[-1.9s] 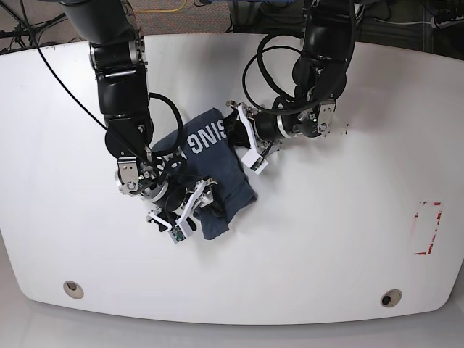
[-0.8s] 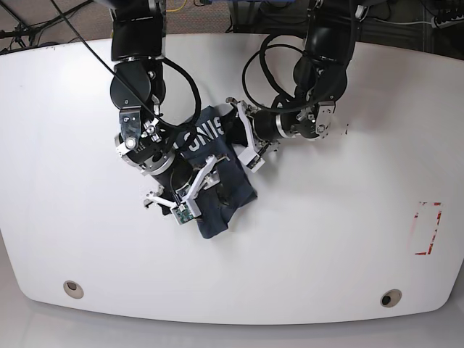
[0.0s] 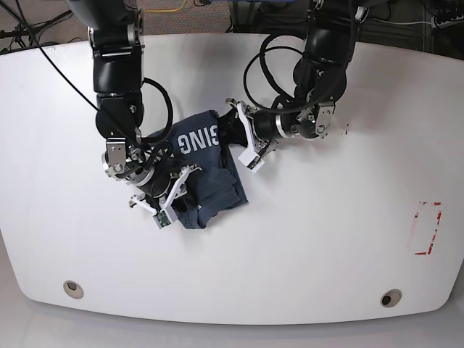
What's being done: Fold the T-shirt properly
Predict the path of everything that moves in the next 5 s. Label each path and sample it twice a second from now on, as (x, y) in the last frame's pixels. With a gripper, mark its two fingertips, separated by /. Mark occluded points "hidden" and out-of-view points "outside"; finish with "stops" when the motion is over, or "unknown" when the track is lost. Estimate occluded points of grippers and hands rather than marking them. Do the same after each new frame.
navy T-shirt with white lettering: (197, 168) (197, 169) (197, 170) (196, 169) (196, 169) (200, 170) (214, 167) (240, 153) (244, 149) (246, 149) (249, 153)
robot's left gripper: (223, 140)/(216, 135) (222, 141)/(216, 136) (227, 141)/(220, 134) (232, 161)/(224, 153) (209, 177)/(200, 168) (202, 169)/(193, 164) (215, 162)/(206, 158) (264, 181)/(255, 176) (266, 194)/(256, 188) (236, 188)/(210, 181) (241, 163)/(212, 155)
robot's right gripper: (195, 208)/(187, 212) (193, 208)/(185, 211) (191, 212)/(183, 215) (192, 223)/(184, 228) (160, 205)/(151, 209) (170, 169)/(161, 172) (177, 165)/(169, 168) (217, 149)/(208, 153) (210, 167)/(201, 172) (160, 181)/(150, 185) (151, 179)/(141, 182)

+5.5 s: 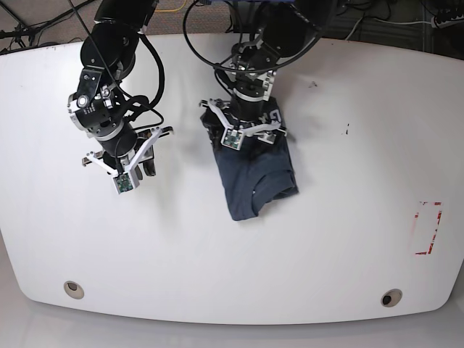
navy T-shirt with white lettering: (252, 156) (329, 165) (401, 164) (445, 138) (460, 118) (462, 114) stops
robot's left gripper: (256, 160)/(228, 151) (319, 169)/(295, 154) (397, 165)/(375, 151) (444, 132)/(423, 118) outside/(452, 101) outside/(445, 144) (409, 186)/(387, 176) (351, 150)/(327, 143) (318, 61)/(295, 51) (320, 5)/outside outside
robot's right gripper: (152, 177)/(142, 179) (153, 168)/(143, 171) (154, 163)/(144, 166) (156, 163)/(146, 166) (157, 160)/(148, 163) (159, 161)/(150, 164) (166, 163)/(156, 167) (160, 114)/(152, 116) (148, 65)/(140, 66) (153, 16)/(145, 16) outside

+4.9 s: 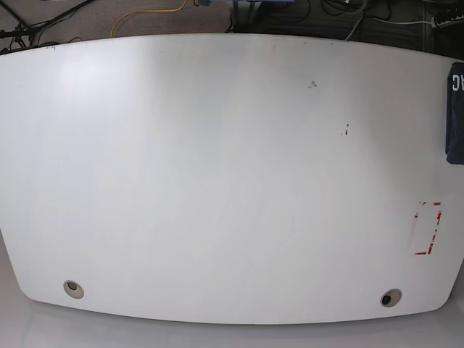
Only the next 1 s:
robot's right gripper: outside outside (188, 2)/(181, 2)

